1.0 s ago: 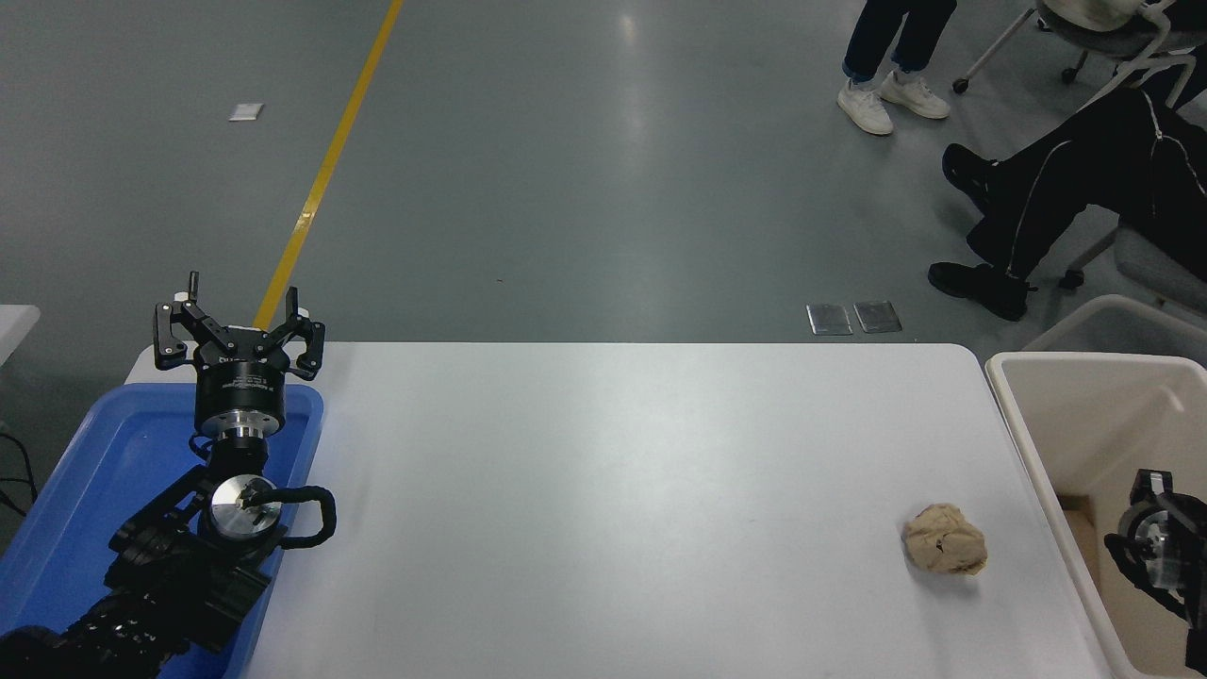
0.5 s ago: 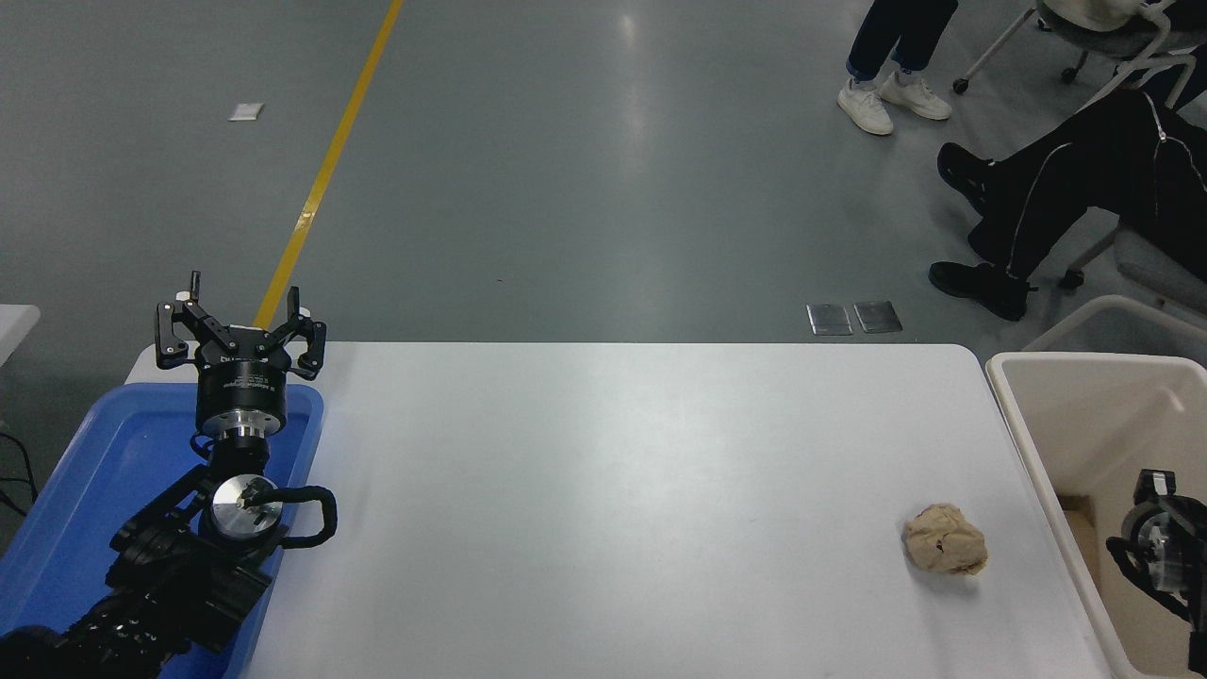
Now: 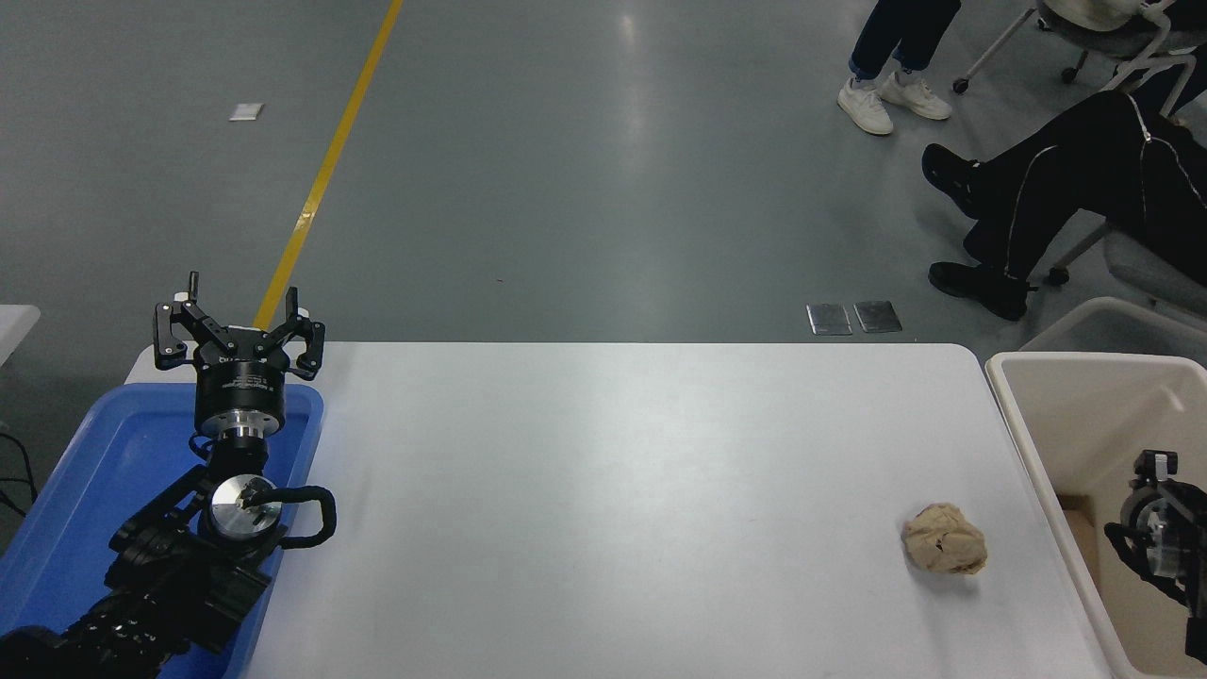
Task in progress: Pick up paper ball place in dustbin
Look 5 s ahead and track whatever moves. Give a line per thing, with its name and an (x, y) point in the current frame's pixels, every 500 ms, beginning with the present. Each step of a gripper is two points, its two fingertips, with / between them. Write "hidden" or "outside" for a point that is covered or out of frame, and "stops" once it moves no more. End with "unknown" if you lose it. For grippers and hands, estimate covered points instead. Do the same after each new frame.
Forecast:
crumpled brown paper ball: (945, 541) (945, 541) (945, 541) (945, 541) (945, 541) (945, 541) (945, 541) (945, 541) (946, 541) (963, 527) (988, 474)
robot's right gripper: (1144, 471)/(1141, 546) (1122, 380)/(1124, 453) (1034, 337)/(1087, 401) (970, 374)/(1066, 399) (859, 367)/(965, 393) (848, 387)/(951, 419) (898, 447)/(982, 489) (926, 527)/(1003, 569) (938, 515)/(993, 552) (965, 526)/(965, 526) (999, 472)/(999, 472)

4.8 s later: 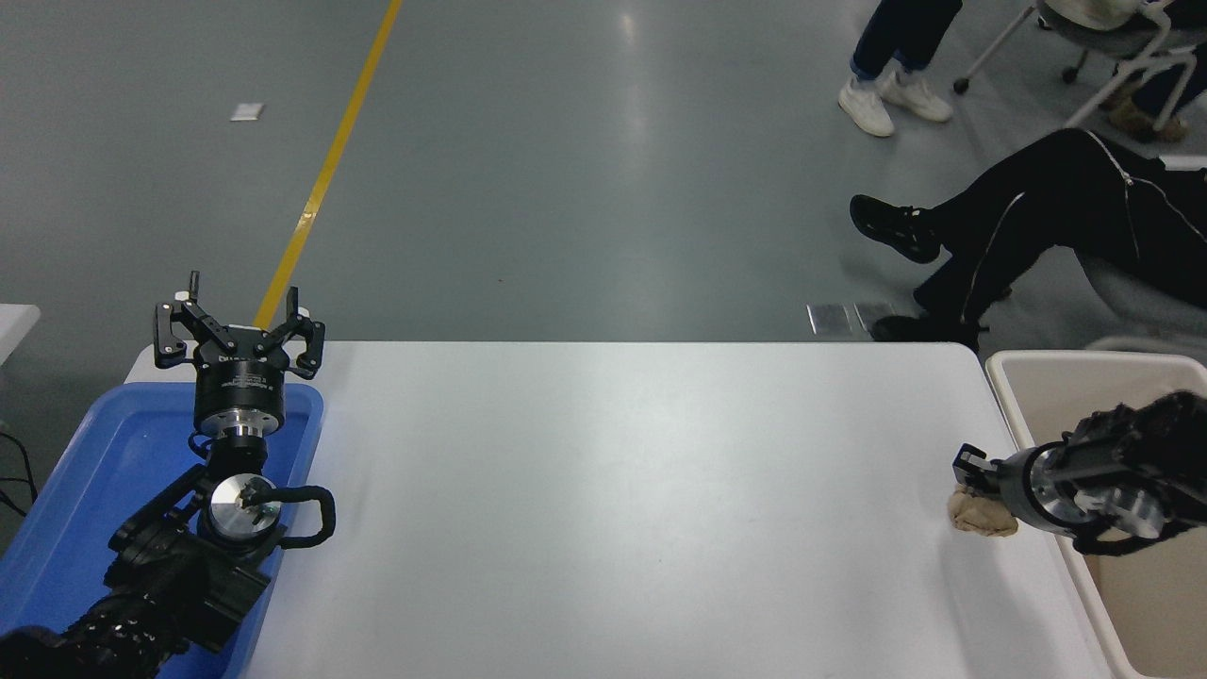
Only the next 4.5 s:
crumpled brown paper ball: (984, 507) (994, 429) (1007, 365) (1037, 343) (1099, 341) (1163, 392) (1169, 465) (1173, 524) hidden hidden
robot's right gripper: (987, 498)/(987, 498) (992, 423)/(992, 423) (998, 328)/(998, 328) (1011, 333)/(1011, 333) (1095, 335)/(1095, 335) (1167, 393)/(1167, 393) (1196, 481)/(1201, 486) (1174, 482)/outside (1135, 413)/(1188, 477) (1002, 326)/(1070, 378)

